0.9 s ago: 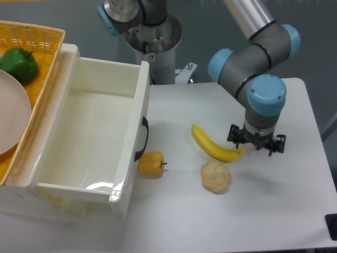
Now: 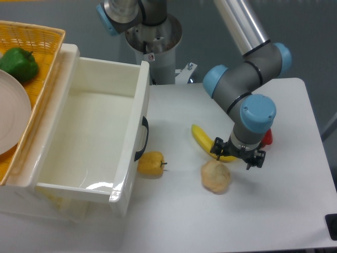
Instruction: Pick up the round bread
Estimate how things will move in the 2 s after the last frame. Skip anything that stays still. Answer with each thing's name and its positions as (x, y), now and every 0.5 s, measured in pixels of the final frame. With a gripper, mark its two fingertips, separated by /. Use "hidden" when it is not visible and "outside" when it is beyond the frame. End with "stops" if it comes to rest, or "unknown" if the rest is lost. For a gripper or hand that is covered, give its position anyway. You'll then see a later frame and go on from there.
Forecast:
round bread: (216, 176) (217, 178) (219, 180) (230, 177) (245, 173)
robot gripper: (229, 161)/(244, 164) (225, 167)/(237, 169) (222, 172)/(230, 174) (233, 169)/(240, 170) (247, 163)/(255, 164)

